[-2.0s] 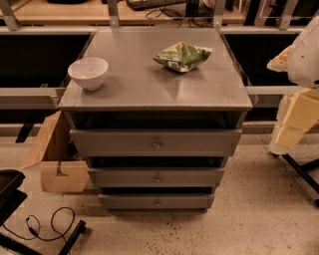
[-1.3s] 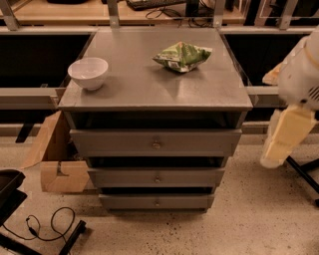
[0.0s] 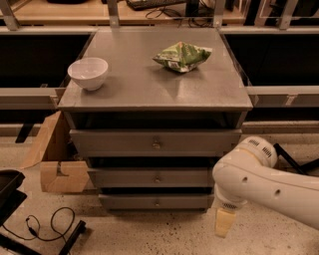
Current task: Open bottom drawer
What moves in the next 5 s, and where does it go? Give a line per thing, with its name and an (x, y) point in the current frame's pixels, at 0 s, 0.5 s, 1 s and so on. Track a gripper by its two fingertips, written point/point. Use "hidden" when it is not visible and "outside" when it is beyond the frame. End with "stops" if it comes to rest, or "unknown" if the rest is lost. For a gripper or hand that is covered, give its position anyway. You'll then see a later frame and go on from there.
robot gripper with yellow fingers: (220, 235)/(224, 174) (219, 239)/(222, 181) (212, 239)/(215, 184) (202, 238)/(205, 190) (196, 236)/(200, 192) (191, 233)/(196, 192) (189, 231)/(193, 191) (189, 230)/(193, 191) (190, 228)/(193, 191) (190, 224)/(193, 193) (191, 217)/(191, 197)

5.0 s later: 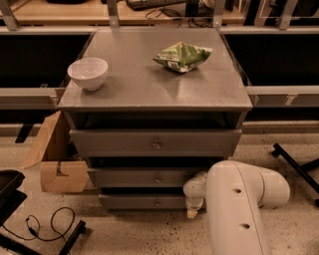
robot gripper with yellow fingers: (191, 217)/(191, 197) (191, 210)/(191, 199) (192, 207)/(192, 200) (192, 207)/(192, 200) (192, 206)/(192, 200) (192, 208)/(192, 202) (192, 209)/(192, 203) (192, 209)/(192, 203) (192, 217)/(192, 197) (191, 226)/(193, 193) (191, 232)/(193, 198)

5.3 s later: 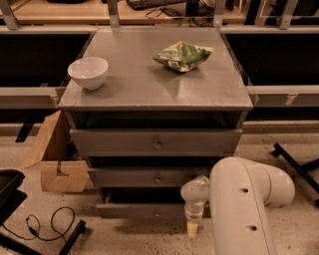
gray drawer with round knob: (157, 205) (157, 206) (157, 208) (157, 209) (157, 211) stops
robot gripper with yellow fingers: (191, 236)/(193, 201) (192, 230)/(193, 207) (192, 223)/(192, 212) (193, 223)/(193, 215) (193, 224)/(193, 218) (193, 225)/(193, 220) (192, 227)/(192, 220) (192, 229)/(192, 221) (191, 231)/(193, 219) (190, 240)/(194, 209) (193, 252)/(198, 213)

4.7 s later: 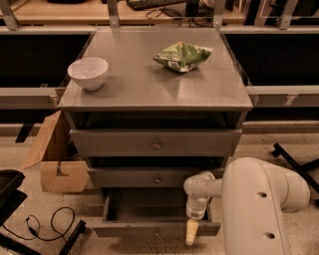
gray drawer with round knob: (157, 214) (157, 214) (157, 214) (157, 215) (157, 216) (157, 216) (157, 217) (157, 218) (157, 220) (157, 221) (157, 222)
robot gripper with yellow fingers: (189, 244)/(194, 205) (193, 252)/(197, 216) (194, 252)/(196, 223) (195, 246)/(196, 231) (196, 247)/(196, 233) (196, 248)/(196, 235) (196, 251)/(196, 237) (196, 253)/(196, 239) (196, 253)/(196, 242) (197, 253)/(197, 245) (197, 253)/(197, 247)

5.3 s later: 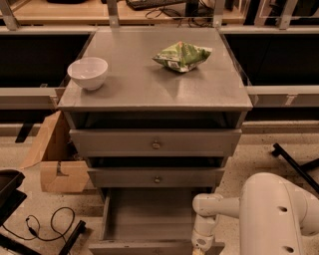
robot gripper with yellow fingers: (197, 253)/(197, 248) (197, 253)/(197, 250) (197, 253)/(197, 251) (197, 253)/(197, 251) (197, 253)/(197, 252) (197, 253)/(197, 252) (197, 253)/(198, 245) (197, 253)/(199, 238) (197, 253)/(199, 234) (197, 253)/(199, 236) (197, 253)/(198, 244)

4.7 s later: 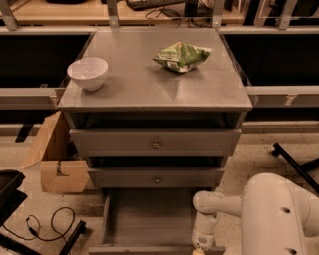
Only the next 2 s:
robot gripper with yellow fingers: (197, 253)/(198, 241) (198, 253)/(198, 246) (202, 253)/(202, 250) (208, 253)/(208, 252) (214, 253)/(214, 253)

